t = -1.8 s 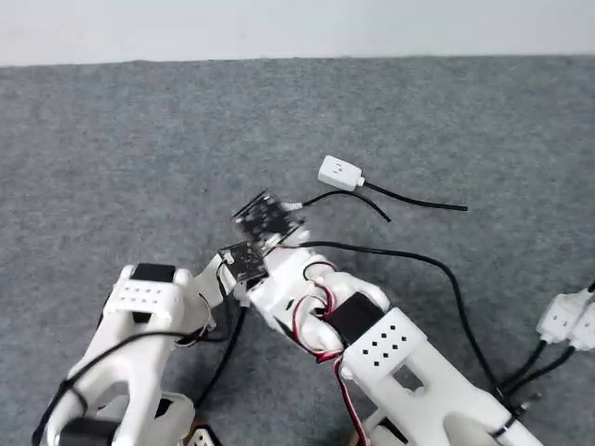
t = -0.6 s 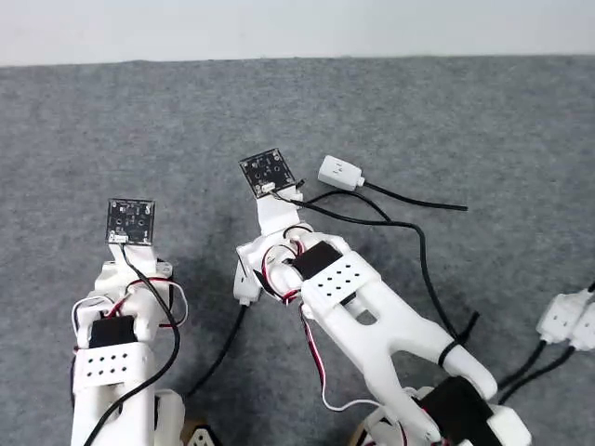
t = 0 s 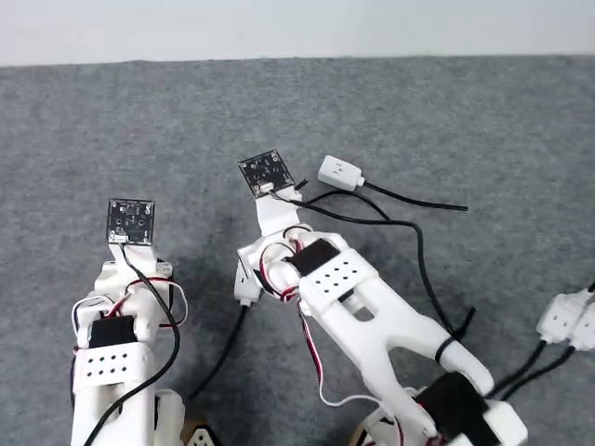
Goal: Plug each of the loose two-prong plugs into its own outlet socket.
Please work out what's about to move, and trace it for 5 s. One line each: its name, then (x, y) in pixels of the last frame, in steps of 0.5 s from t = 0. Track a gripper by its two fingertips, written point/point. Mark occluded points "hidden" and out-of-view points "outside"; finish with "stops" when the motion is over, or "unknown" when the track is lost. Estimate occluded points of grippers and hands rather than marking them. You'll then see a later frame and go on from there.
white outlet socket with black cord: (239, 305) (241, 306) (243, 312) (255, 310) (358, 292) (506, 318) (516, 337) (506, 343) stops
white two-prong plug with black cord: (271, 232) (256, 231) (242, 240) (241, 225) (356, 189) (532, 228) hidden (549, 276) stops
left gripper: (132, 271)/(152, 273) (132, 271)/(152, 273) (111, 273)/(132, 271) (94, 273)/(115, 268) stops
right gripper: (251, 261)/(267, 253) (244, 261)/(259, 251) (237, 270)/(254, 259) (241, 268)/(258, 258) (345, 247)/(364, 241) (506, 270)/(524, 273) (523, 287)/(547, 292) (461, 221)/(485, 213) (408, 194)/(429, 179) (359, 182)/(378, 162) (338, 195)/(349, 171)

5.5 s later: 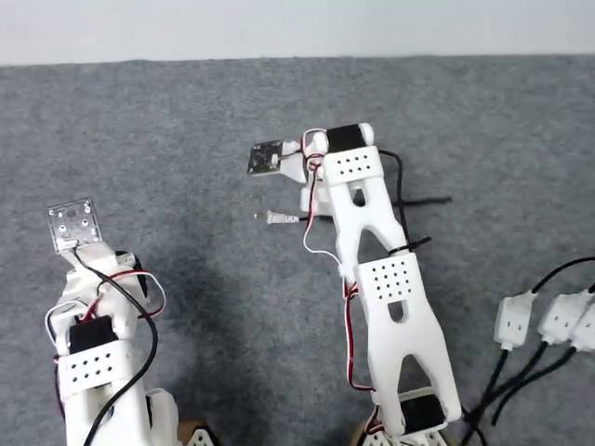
white outlet socket with black cord: (351, 201) (339, 229) (328, 258) (305, 287) (288, 301) (288, 302) (289, 302) (285, 300) (271, 301) stops
white two-prong plug with black cord: (312, 220) (322, 204) (332, 188) (337, 178) stops
left gripper: (96, 270)/(116, 265) (94, 271)/(114, 266) (92, 273)/(113, 267) (104, 274)/(126, 269) (136, 271)/(168, 268) (208, 266)/(250, 267) (268, 258)/(305, 262) (260, 261)/(291, 263) (215, 264)/(244, 263) (164, 259)/(194, 255) (142, 260)/(172, 256)
right gripper: (323, 215)/(325, 187) (314, 226)/(325, 204) (306, 238)/(325, 221) (291, 249)/(318, 241) (273, 259)/(304, 251) (324, 239)/(355, 233) (372, 220)/(402, 218) (373, 220)/(403, 218) (371, 219)/(401, 217) (366, 214)/(396, 211) (374, 208)/(398, 205)

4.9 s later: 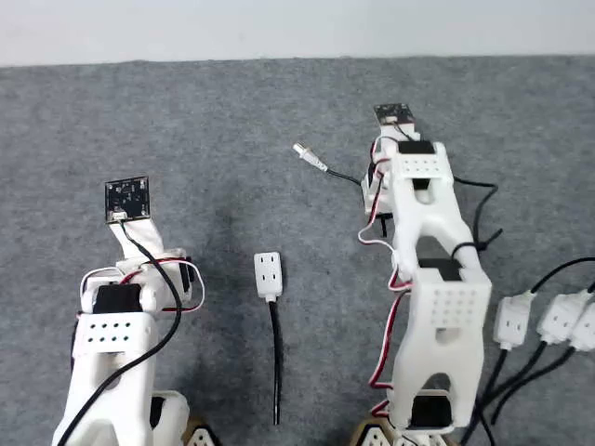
white two-prong plug with black cord: (337, 178) (350, 177) (363, 176) (350, 239) (345, 232) (328, 224) (323, 221) (326, 221) (333, 220) (331, 220) (328, 221)
right gripper: (371, 210)/(397, 207) (385, 199)/(403, 198) (399, 189)/(409, 189) (374, 206)/(385, 202) (357, 203)/(368, 198) (331, 192)/(347, 184) (325, 205)/(344, 197) (331, 236)/(353, 228) (343, 252)/(364, 246) (354, 228)/(376, 222) (344, 229)/(366, 222)

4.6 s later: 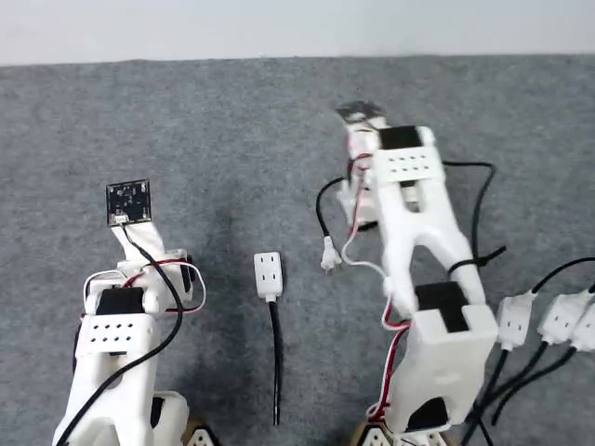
white two-prong plug with black cord: (330, 220) (328, 221) (326, 222) (324, 223) (324, 224) (325, 224) (326, 225) (304, 226) (283, 227) (266, 232) (264, 232)
left gripper: (143, 261)/(173, 256) (143, 261)/(173, 256) (143, 261)/(173, 256) (143, 261)/(173, 256) (142, 261)/(172, 256) (141, 261)/(170, 256) (139, 261)/(169, 256) (169, 262)/(193, 269) (199, 262)/(217, 281) (238, 267)/(251, 285) (219, 268)/(232, 280)
right gripper: (356, 221)/(378, 215) (341, 230)/(363, 223) (326, 240)/(347, 232) (311, 249)/(332, 241) (315, 250)/(334, 243) (319, 251)/(336, 244) (323, 253)/(337, 246) (305, 253)/(319, 245) (287, 253)/(301, 243) (266, 269)/(280, 259) (263, 269)/(277, 257)

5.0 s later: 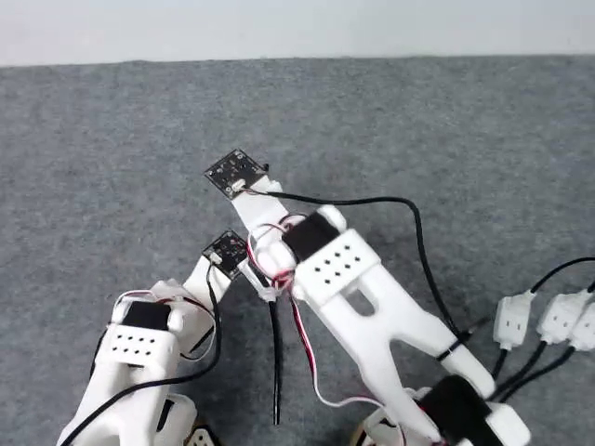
white outlet socket with black cord: (271, 301) (271, 301) (271, 301) (273, 304) (275, 309) (274, 309) (271, 307) (268, 305) (303, 295) (409, 301) (471, 308)
white two-prong plug with black cord: (264, 232) (276, 227) (280, 231) (284, 236) (284, 240) (278, 238) (275, 234) (279, 226) (320, 214) (455, 221) (535, 235)
left gripper: (219, 268)/(232, 280) (214, 268)/(227, 280) (216, 269)/(229, 281) (193, 269)/(209, 279) (145, 269)/(164, 271) (115, 267)/(136, 263) (94, 266)/(115, 258) (85, 266)/(106, 256) (82, 268)/(103, 257) (92, 274)/(113, 266) (100, 283)/(121, 277)
right gripper: (263, 269)/(277, 257) (261, 266)/(275, 255) (262, 267)/(276, 256) (265, 272)/(279, 261) (268, 277)/(282, 266) (265, 275)/(279, 264) (262, 272)/(277, 261) (259, 266)/(275, 256) (293, 254)/(311, 248) (414, 258)/(431, 259) (480, 269)/(500, 274)

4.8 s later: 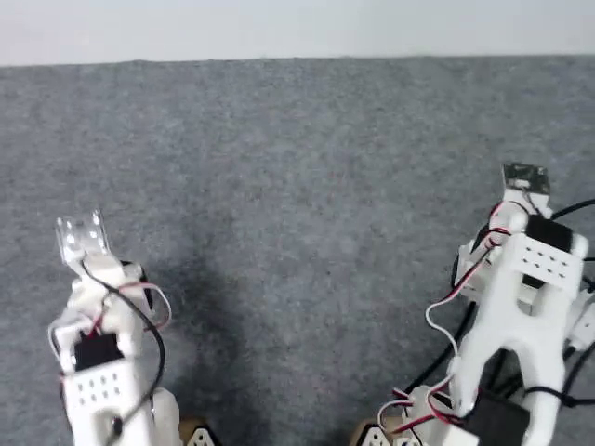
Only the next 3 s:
white outlet socket with black cord: (472, 305) (469, 312) (467, 320) (465, 325) stops
white two-prong plug with black cord: (535, 226) (534, 249) (532, 272) (531, 286) stops
left gripper: (99, 278)/(119, 271) (102, 292)/(123, 286) (106, 306)/(127, 301) (112, 315)/(132, 310) (119, 317)/(139, 311) stops
right gripper: (486, 260)/(504, 266) (470, 283)/(493, 287) (454, 307)/(482, 308) (437, 324)/(467, 325) (418, 334)/(445, 335) stops

